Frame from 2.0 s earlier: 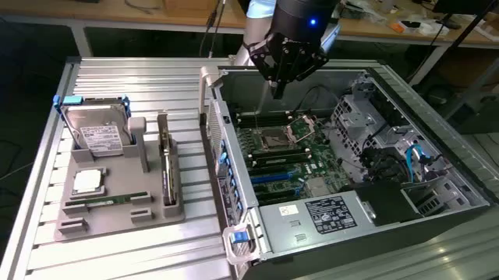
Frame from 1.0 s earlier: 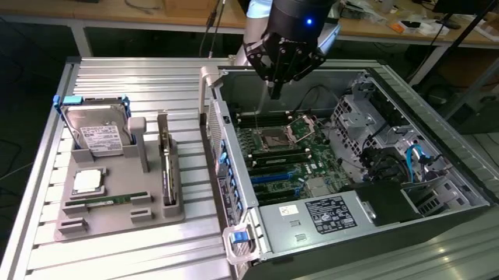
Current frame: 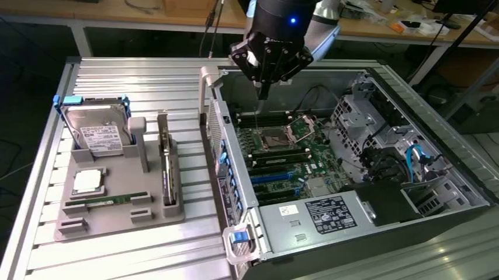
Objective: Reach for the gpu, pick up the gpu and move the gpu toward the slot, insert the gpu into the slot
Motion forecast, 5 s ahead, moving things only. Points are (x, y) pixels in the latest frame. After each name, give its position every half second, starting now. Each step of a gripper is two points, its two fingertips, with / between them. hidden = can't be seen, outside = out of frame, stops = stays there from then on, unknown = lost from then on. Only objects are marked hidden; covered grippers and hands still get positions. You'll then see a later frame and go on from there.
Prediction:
gripper: (262, 94)/(261, 94) (255, 94)/(255, 94) (246, 95)/(246, 95) (237, 95)/(237, 95) (227, 96)/(226, 96) (215, 97)/(215, 97) (203, 98)/(203, 98) (188, 99)/(187, 99) (176, 99)/(175, 99) (163, 100)/(163, 100) (152, 101)/(151, 101)

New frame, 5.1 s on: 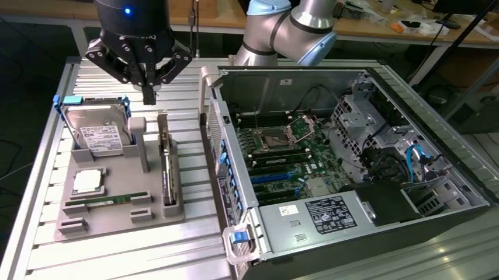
gripper: (151, 101)/(151, 101) (151, 101)/(151, 101) (151, 101)/(151, 101) (153, 101)/(149, 101) (162, 101)/(140, 101) (166, 102)/(136, 104) (166, 106)/(136, 108) (167, 115)/(138, 118) (168, 124)/(139, 127) (173, 131)/(144, 134) (176, 135)/(148, 139)

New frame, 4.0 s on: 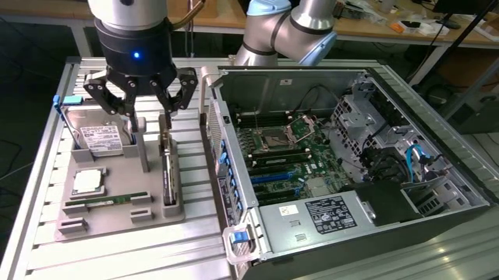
gripper: (168, 124)/(139, 127) (173, 131)/(144, 134) (176, 135)/(148, 139) (176, 139)/(149, 142) (177, 143)/(149, 146) (177, 146)/(150, 149) (178, 150)/(151, 152) (178, 153)/(152, 155) (178, 156)/(153, 157) (179, 160)/(154, 161) (178, 163)/(154, 163)

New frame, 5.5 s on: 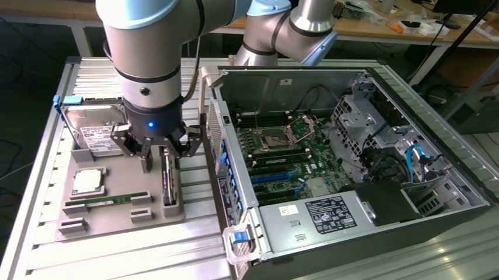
gripper: (177, 165)/(152, 165) (176, 166)/(152, 167) (177, 167)/(152, 169) (180, 167)/(156, 169) (179, 167)/(155, 170) (179, 167)/(155, 170) (179, 167)/(155, 170) (179, 167)/(155, 170) (174, 168)/(160, 170) stops

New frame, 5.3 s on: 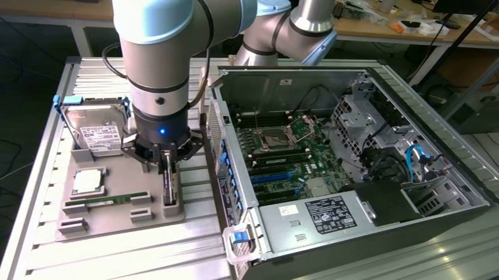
graphics card (GPU): (168, 166) (167, 163) (166, 159) (166, 154) (165, 148) (164, 142) (163, 135) (162, 127) (161, 118) (160, 109) (158, 99)
gripper: (172, 168)/(163, 169) (172, 165)/(162, 166) (171, 160)/(162, 161) (171, 155)/(161, 155) (170, 148)/(160, 149) (169, 140)/(158, 141) (168, 132)/(157, 133) (167, 123)/(156, 124) (166, 114)/(154, 115) (165, 105)/(152, 105) (164, 95)/(151, 96)

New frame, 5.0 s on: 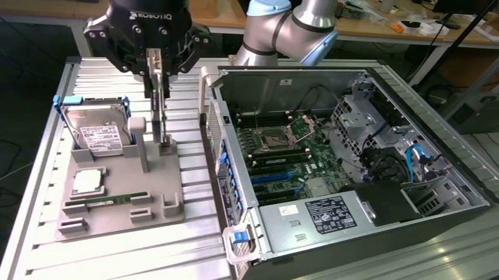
graphics card (GPU): (158, 99) (166, 98) (175, 98) (185, 97) (191, 98) (198, 98) (204, 98) (211, 99) (219, 99) (226, 100) (234, 100)
gripper: (164, 95)/(151, 96) (172, 94)/(160, 95) (180, 94)/(168, 94) (190, 93)/(177, 94) (196, 93)/(184, 93) (203, 92)/(191, 93) (209, 92)/(198, 92) (216, 92)/(204, 92) (222, 91)/(211, 91) (229, 91)/(218, 91) (237, 90)/(226, 90)

